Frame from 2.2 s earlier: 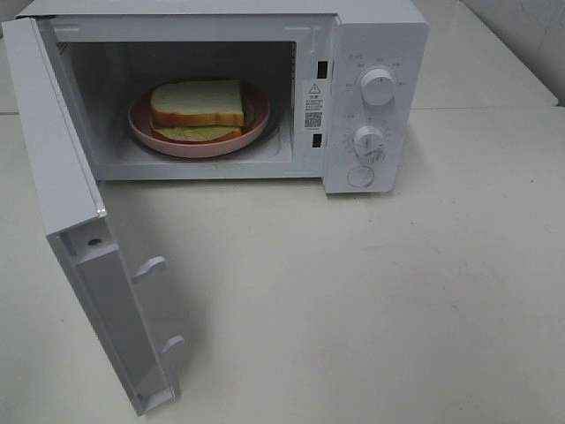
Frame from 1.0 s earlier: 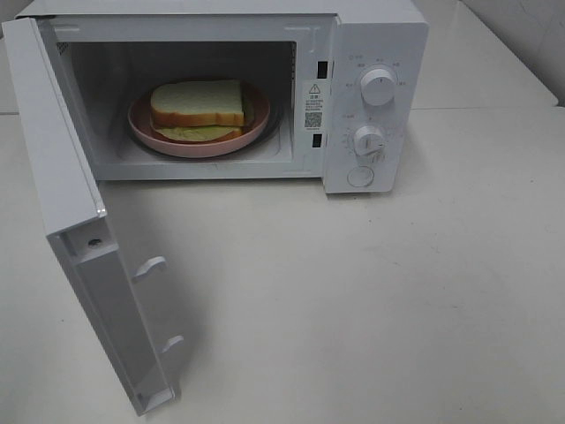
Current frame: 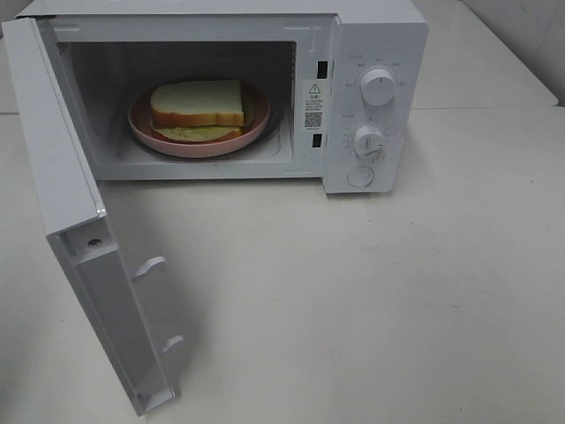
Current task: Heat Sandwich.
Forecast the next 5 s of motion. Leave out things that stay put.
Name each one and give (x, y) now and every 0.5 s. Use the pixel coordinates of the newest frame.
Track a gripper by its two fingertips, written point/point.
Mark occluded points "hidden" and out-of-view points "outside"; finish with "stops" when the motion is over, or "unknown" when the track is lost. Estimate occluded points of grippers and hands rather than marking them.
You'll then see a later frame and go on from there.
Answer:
white microwave door: (87, 215) (87, 215) (87, 215) (120, 189) (154, 163) (185, 120) (185, 117) (185, 111) stops
left gripper: outside outside outside outside (91, 131)/(94, 140) (149, 110)/(152, 119) (210, 92)/(215, 100) (250, 80)/(254, 88) (273, 83)/(278, 90) (292, 85)/(298, 92) (290, 83)/(296, 90)

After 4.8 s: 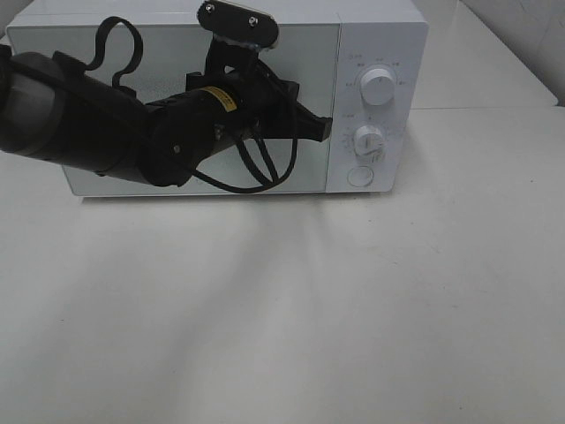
left gripper: (292, 85)/(298, 92) (288, 80)/(293, 87) (254, 118)/(260, 125) (249, 194)/(255, 202) (213, 255)/(219, 264) (51, 257)/(56, 266) outside outside outside outside outside

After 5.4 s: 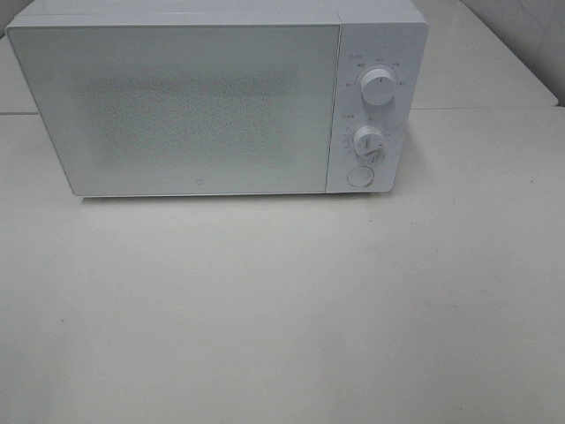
right gripper: outside outside outside outside outside outside outside (536, 108)/(543, 97) (525, 117)/(533, 107) (471, 142)/(479, 134) (423, 165)/(433, 161)

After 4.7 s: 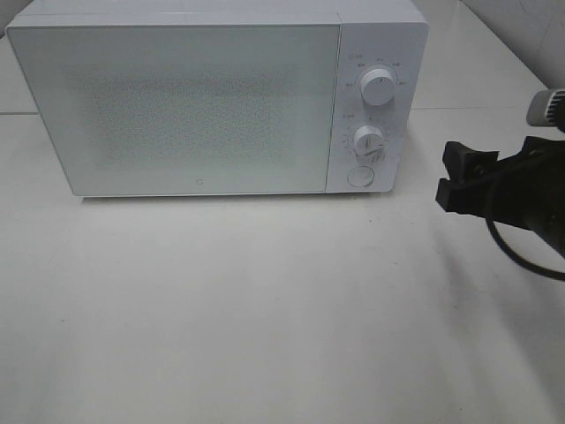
right gripper: (446, 152)/(455, 145) (412, 171)/(423, 169) (377, 154)/(399, 157) (347, 151)/(390, 151) (344, 142)/(391, 143) (341, 140)/(391, 140) (341, 141)/(390, 141) (346, 140)/(389, 140) (352, 140)/(384, 140) (356, 139)/(380, 142) (360, 134)/(376, 147)

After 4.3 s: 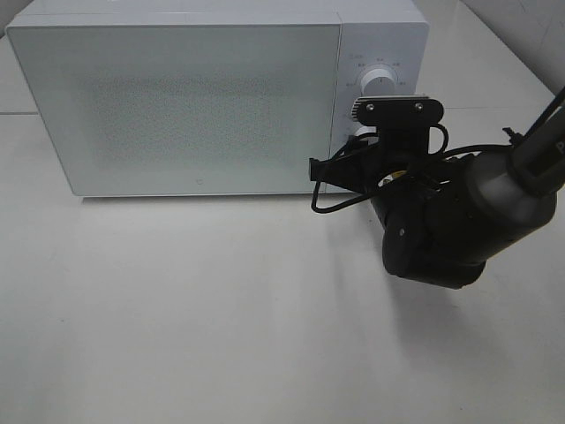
right gripper: (355, 140)/(381, 140) (359, 136)/(378, 145) (362, 132)/(374, 150) (366, 128)/(370, 154) (369, 128)/(367, 153) (372, 128)/(364, 153) (370, 125)/(364, 156) (364, 125)/(363, 164) (357, 126)/(360, 174) (344, 160)/(368, 197) (325, 219)/(337, 218)

